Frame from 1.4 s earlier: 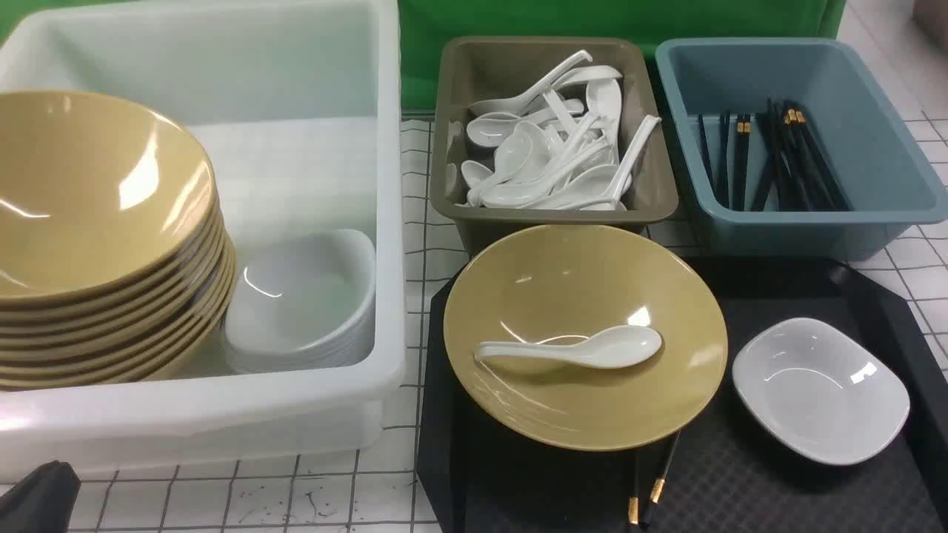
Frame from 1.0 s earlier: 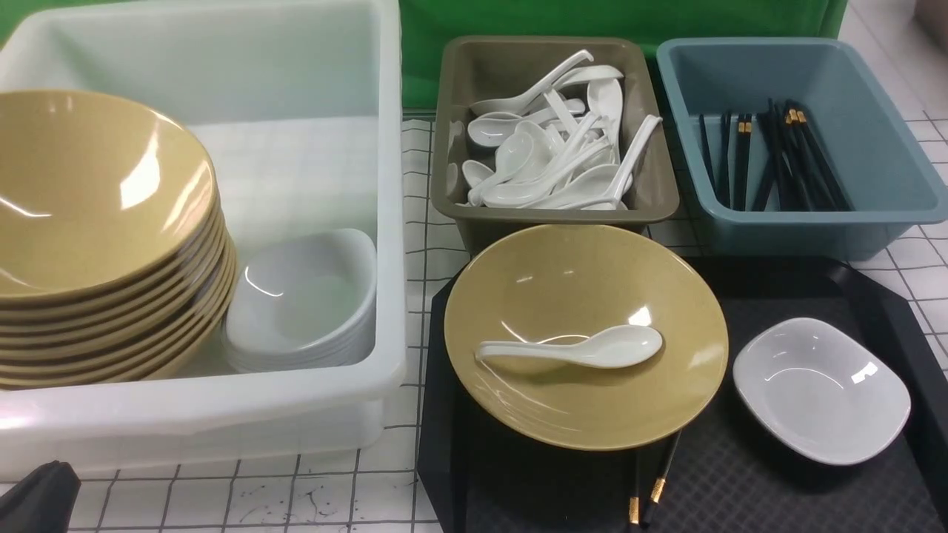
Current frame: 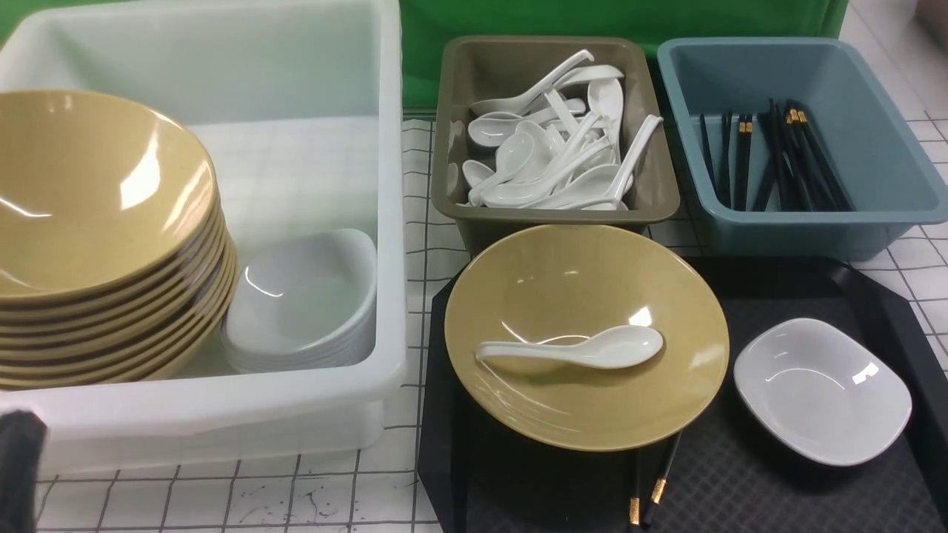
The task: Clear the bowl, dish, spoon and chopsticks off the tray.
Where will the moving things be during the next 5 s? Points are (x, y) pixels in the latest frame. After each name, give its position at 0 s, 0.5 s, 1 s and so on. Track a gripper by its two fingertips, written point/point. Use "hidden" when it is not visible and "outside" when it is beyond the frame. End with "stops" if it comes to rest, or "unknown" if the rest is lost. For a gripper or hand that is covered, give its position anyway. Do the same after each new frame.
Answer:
white soup spoon: (575, 348) (575, 348) (575, 348) (575, 348) (575, 348) (582, 318) (584, 194) (572, 74) hidden (529, 163) (529, 163)
large tan bowl: (585, 336) (585, 336) (585, 336) (585, 336) (585, 336) (583, 336) (581, 335) (581, 335) (581, 335) (639, 373) (644, 326)
black chopstick with gold band: (686, 415) (686, 415) (686, 415) (686, 415) (686, 415) (686, 415) (686, 415) (686, 415) (686, 415) hidden (749, 438)
black chopstick with gold band: (637, 426) (637, 426) (637, 426) (637, 426) (637, 426) (637, 426) (637, 426) (637, 426) (637, 426) hidden (720, 444)
robot's left gripper: (15, 414)/(15, 414) outside outside (386, 278)/(387, 278) (547, 289)/(562, 316) (534, 346)/(538, 366) (581, 163)/(583, 167) (508, 107)/(546, 139) (472, 239)/(522, 271) (549, 316)/(572, 331) (570, 253)/(572, 255)
robot's right gripper: outside outside outside (935, 421)/(941, 419) (875, 418)/(881, 415) (872, 419)/(878, 415) (871, 419)/(878, 415) (868, 421)/(877, 417) (864, 426)/(873, 421) stops

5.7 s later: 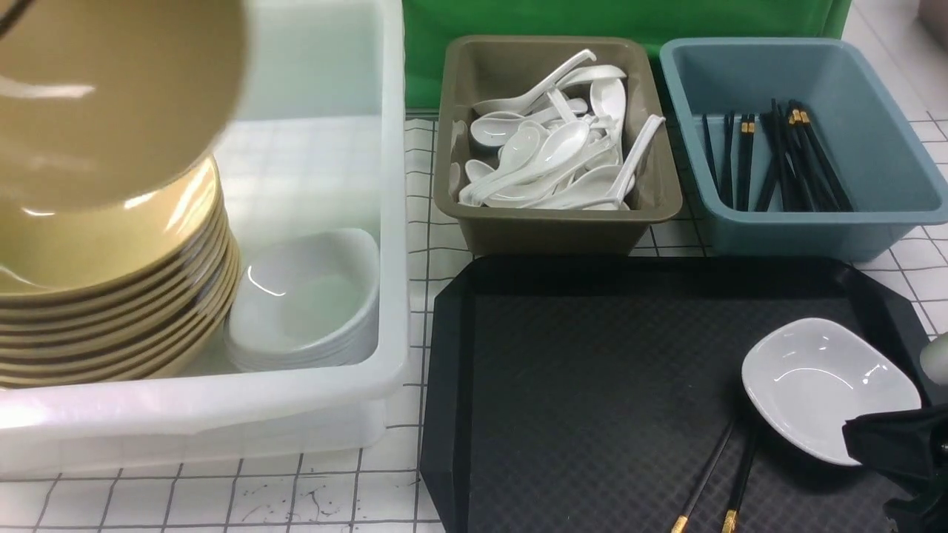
large tan bowl: (83, 62) (73, 128) (65, 181) stops
small white dish: (831, 391) (831, 391) (831, 391) (833, 386) (837, 376) (824, 411) (783, 386) (577, 285) (331, 244) (304, 284) (302, 289)
black chopstick with gold band: (749, 438) (749, 438) (749, 438) (751, 438) (750, 436) (724, 425) (710, 421) stops
black chopstick with gold band: (720, 444) (720, 444) (720, 444) (720, 444) (718, 443) (708, 435) (688, 428) (665, 420) stops
robot's right gripper: (851, 438)/(863, 431) (839, 438)/(852, 431) (879, 460)/(910, 448) (842, 365)/(902, 353) (820, 378)/(865, 369) (834, 370)/(893, 360) (814, 419)/(829, 416) (622, 196)/(627, 192) (343, 203)/(349, 197) (402, 181)/(445, 144) (700, 371)/(748, 360)

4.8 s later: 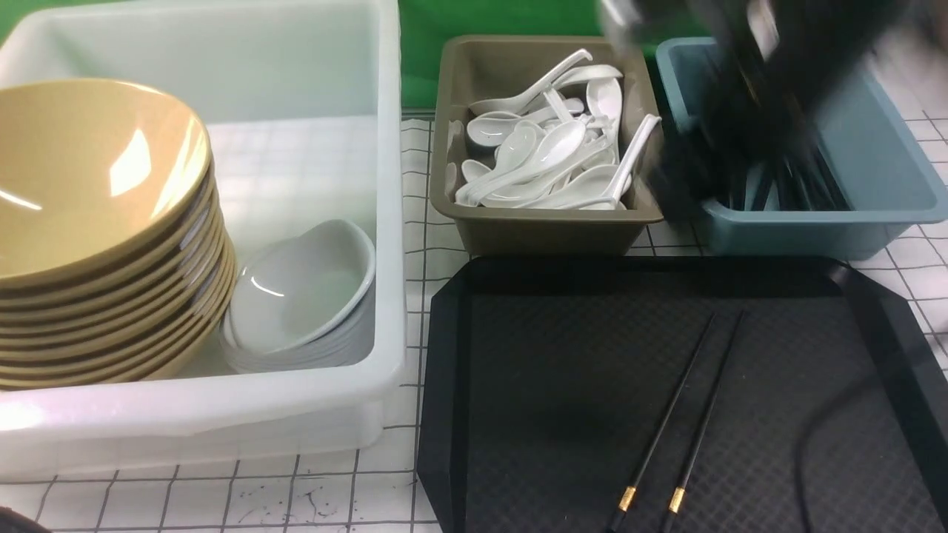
black chopstick with gold band: (704, 422) (717, 425) (761, 425) (811, 227) (792, 124) (759, 152) (760, 155) (761, 157) stops
black chopstick with gold band: (665, 420) (665, 420) (648, 419) (637, 417) (637, 417) (651, 415) (686, 407) (740, 271) (789, 108) (789, 160) (789, 160)
robot's right gripper: (670, 230)/(719, 206) (692, 413)/(737, 406) (752, 442)/(759, 438) (804, 229)/(812, 224) (799, 106)/(825, 101) (642, 405)/(675, 390) (646, 440)/(654, 436) (760, 167)/(768, 163) (804, 146)/(835, 139) (797, 213)/(801, 211) outside

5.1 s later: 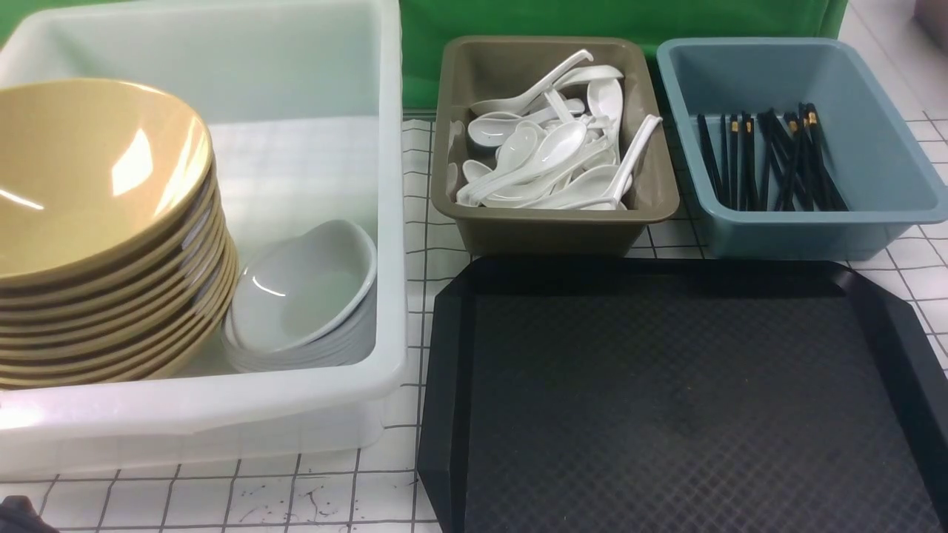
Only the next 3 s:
robot's left gripper: outside outside outside outside (65, 487)/(65, 487) stops

